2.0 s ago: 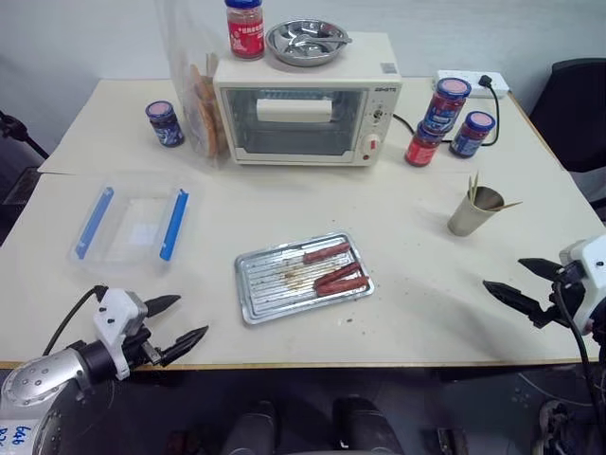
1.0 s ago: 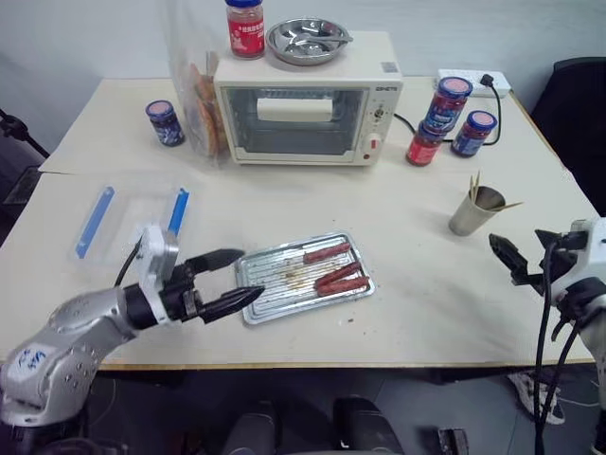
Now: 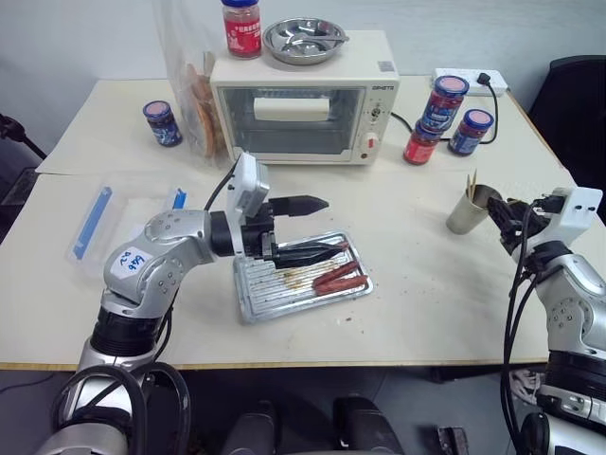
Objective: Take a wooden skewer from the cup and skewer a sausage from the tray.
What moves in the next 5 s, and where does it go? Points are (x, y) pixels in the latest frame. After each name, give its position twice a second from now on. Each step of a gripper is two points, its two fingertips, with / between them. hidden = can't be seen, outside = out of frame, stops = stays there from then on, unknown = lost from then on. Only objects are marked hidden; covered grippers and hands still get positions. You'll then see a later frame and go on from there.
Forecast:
wooden skewer: (490, 211) (487, 200) (490, 204) (490, 204) (490, 204) (496, 193) (466, 177) (385, 183) (345, 193) stops
left gripper: (329, 205)/(344, 248) (327, 206)/(342, 249) (321, 203)/(335, 247) (315, 198)/(330, 240) (320, 203)/(335, 245) (320, 202)/(335, 245) (312, 203)/(325, 247) (299, 194)/(314, 237) (302, 181)/(318, 217) (312, 186)/(323, 211) (320, 192)/(325, 203)
right gripper: (489, 198)/(508, 199) (503, 185)/(509, 183) (525, 156)/(534, 153) (496, 208)/(518, 207) (496, 197)/(513, 196) (503, 187)/(509, 184) (481, 168)/(485, 164) (408, 172)/(410, 168) (368, 186)/(369, 181) stops

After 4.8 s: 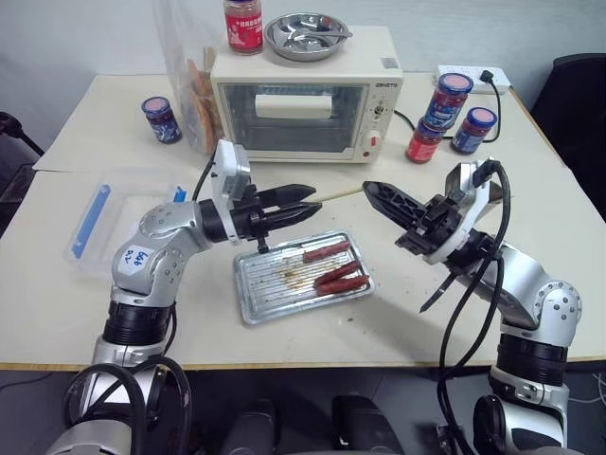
wooden skewer: (340, 194) (343, 191) (298, 206) (256, 221) (260, 228) (260, 226) (259, 225) (260, 221) (261, 217) (263, 215) (269, 234)
left gripper: (316, 190)/(323, 205) (326, 195)/(329, 201) (291, 206)/(294, 213) (258, 219)/(261, 226) (259, 227)/(263, 233) (259, 225)/(262, 231) (259, 223)/(262, 229) (260, 219)/(263, 226) (261, 216)/(264, 223) (261, 214)/(264, 221) (264, 232)/(266, 239)
right gripper: (363, 187)/(365, 182) (365, 183)/(368, 178) (365, 217)/(370, 209) (362, 256)/(366, 240) (355, 280)/(357, 265) (345, 290)/(347, 275) (346, 290)/(348, 275) (345, 290)/(347, 276) (344, 291)/(346, 276) (342, 292)/(345, 278) (353, 288)/(355, 273)

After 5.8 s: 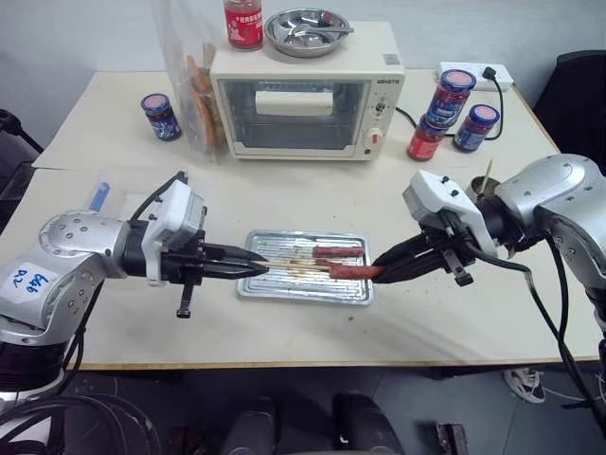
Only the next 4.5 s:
wooden skewer: (277, 264) (277, 261) (276, 256) (280, 254) (289, 255) (297, 252) (297, 248) (244, 232) (142, 199) (124, 215)
red sausage: (357, 272) (359, 266) (360, 262) (355, 261) (349, 260) (342, 255) (332, 250) (279, 224) (160, 175) (136, 204)
left gripper: (268, 261)/(269, 269) (266, 258)/(267, 266) (264, 252)/(265, 261) (268, 250)/(269, 259) (276, 250)/(277, 259) (284, 247)/(286, 256) (283, 244)/(284, 253) (232, 234)/(234, 241) (135, 211)/(142, 213) (115, 219)/(123, 218)
right gripper: (371, 281)/(371, 265) (372, 275)/(373, 260) (372, 271)/(373, 255) (368, 269)/(369, 254) (362, 268)/(363, 253) (355, 265)/(357, 249) (352, 259)/(353, 242) (343, 234)/(344, 207) (309, 211)/(319, 173) (302, 210)/(313, 172)

